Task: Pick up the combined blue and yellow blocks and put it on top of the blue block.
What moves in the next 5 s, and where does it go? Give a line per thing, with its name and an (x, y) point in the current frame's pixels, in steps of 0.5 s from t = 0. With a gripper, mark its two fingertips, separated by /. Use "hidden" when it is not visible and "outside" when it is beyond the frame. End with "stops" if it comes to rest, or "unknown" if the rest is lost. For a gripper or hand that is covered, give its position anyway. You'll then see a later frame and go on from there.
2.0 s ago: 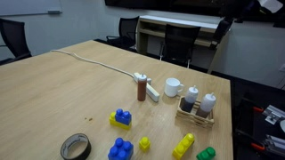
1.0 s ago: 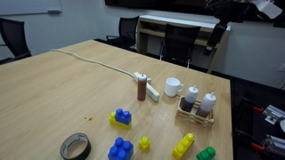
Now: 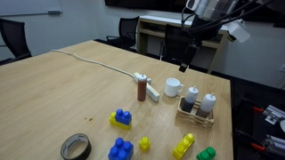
combined blue and yellow blocks: (121, 120) (121, 120) (121, 120) (121, 120) (121, 120) (121, 120) (121, 120) (121, 120) (121, 117) (121, 109) (124, 112)
gripper: (186, 60)/(181, 71) (166, 68)/(159, 81) (165, 68)/(158, 80) (156, 81)/(149, 96) (134, 92)/(126, 107) (127, 103)/(119, 119) (126, 109)/(119, 124) (123, 111)/(118, 121) (121, 110)/(118, 116) (120, 102)/(116, 108) (123, 101)/(119, 107)

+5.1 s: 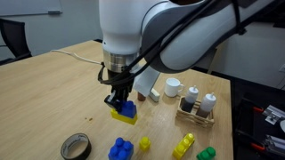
combined blue and yellow blocks: (125, 112) (123, 120) (122, 129) (121, 136) (122, 135) stops
gripper: (123, 104)/(119, 110) (117, 111)/(111, 118) (117, 121)/(110, 128) (120, 125)/(114, 133) (123, 126)/(117, 134) (123, 125)/(117, 132) (120, 122)/(115, 130) (126, 128)/(116, 145) (127, 123)/(114, 145) (123, 113)/(109, 133) (130, 110)/(115, 128)

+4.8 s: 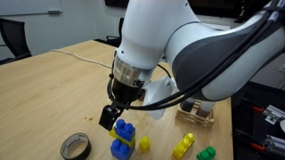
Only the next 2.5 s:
gripper: (124, 109)/(109, 128) (141, 113)/(128, 131) (152, 115)/(141, 134) (161, 120)/(154, 140) stops

